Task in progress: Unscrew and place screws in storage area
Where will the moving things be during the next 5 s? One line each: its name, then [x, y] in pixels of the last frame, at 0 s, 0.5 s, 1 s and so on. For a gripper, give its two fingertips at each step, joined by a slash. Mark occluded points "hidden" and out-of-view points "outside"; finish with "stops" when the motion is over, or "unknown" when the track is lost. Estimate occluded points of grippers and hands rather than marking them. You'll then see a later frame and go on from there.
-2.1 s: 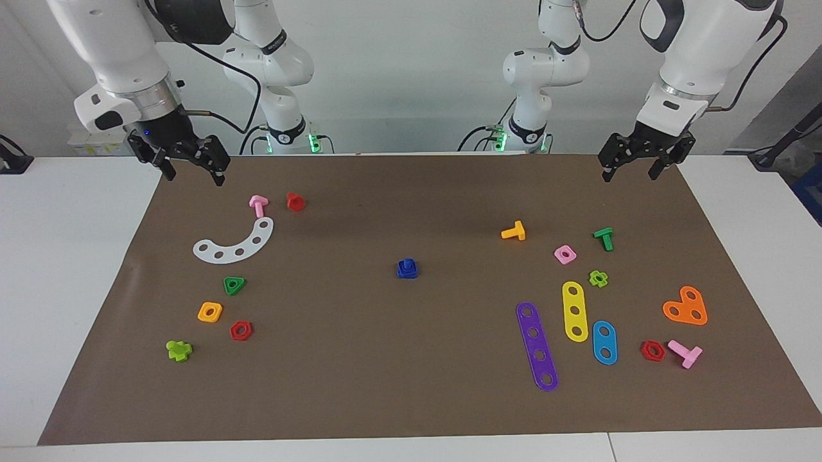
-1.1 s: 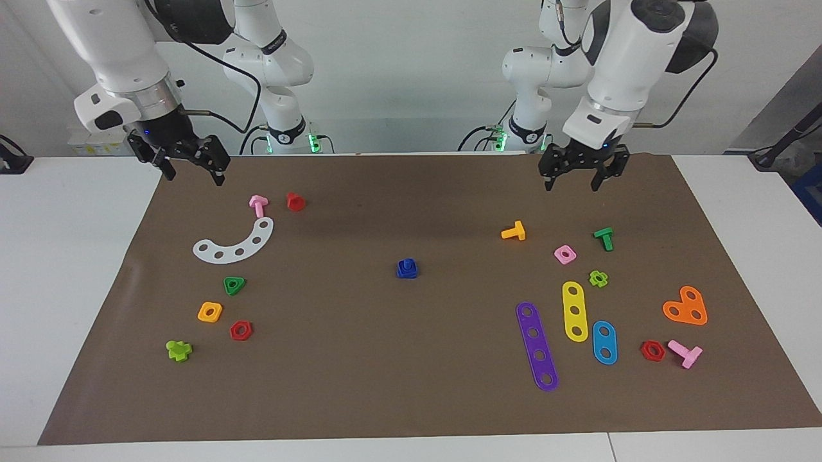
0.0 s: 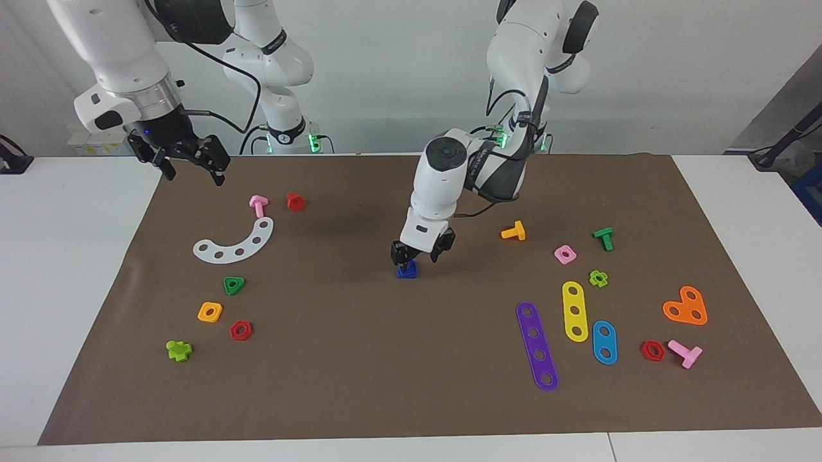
blue square nut: [407, 267] [407, 267] [407, 267] [407, 267] [409, 266] [413, 265] [431, 266] [494, 270] [520, 273] stops
robot's left gripper: [401, 271]/[427, 262] [398, 275]/[423, 267] [394, 272]/[416, 265] [397, 270]/[417, 265] [399, 269]/[415, 265] [402, 265]/[419, 260] [444, 268]/[462, 264] [509, 266]/[527, 267] [517, 269]/[535, 272] [525, 251]/[560, 256] [586, 203]/[624, 203]
robot's right gripper: [172, 176]/[218, 181] [173, 176]/[218, 181] [173, 176]/[218, 181] [173, 176]/[218, 181] [173, 176]/[218, 181] [173, 176]/[218, 181] [174, 176]/[220, 182] [253, 193]/[295, 198] [347, 209]/[384, 215] [386, 237]/[421, 243] [399, 256]/[432, 261]

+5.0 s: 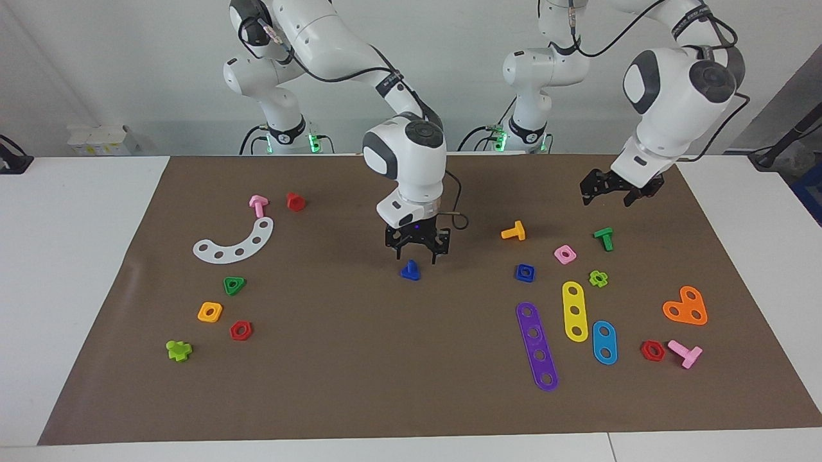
blue screw with triangular head: [410, 271] [410, 271] [410, 271] [412, 272] [391, 276] [311, 285] [283, 287] [266, 287] stops
robot's left gripper: [587, 201]/[626, 202] [617, 166]/[658, 164] [628, 154]/[672, 151] [625, 157]/[669, 155] [621, 159]/[664, 157] [620, 160]/[662, 160] stops
robot's right gripper: [400, 257]/[432, 262] [402, 268]/[430, 272] [405, 271]/[424, 274] [410, 273]/[417, 274] [359, 278]/[366, 280] [294, 286]/[301, 287] [256, 289]/[264, 290] [261, 288]/[269, 288] [259, 287]/[273, 287] [230, 267]/[267, 271] [177, 200]/[220, 209]

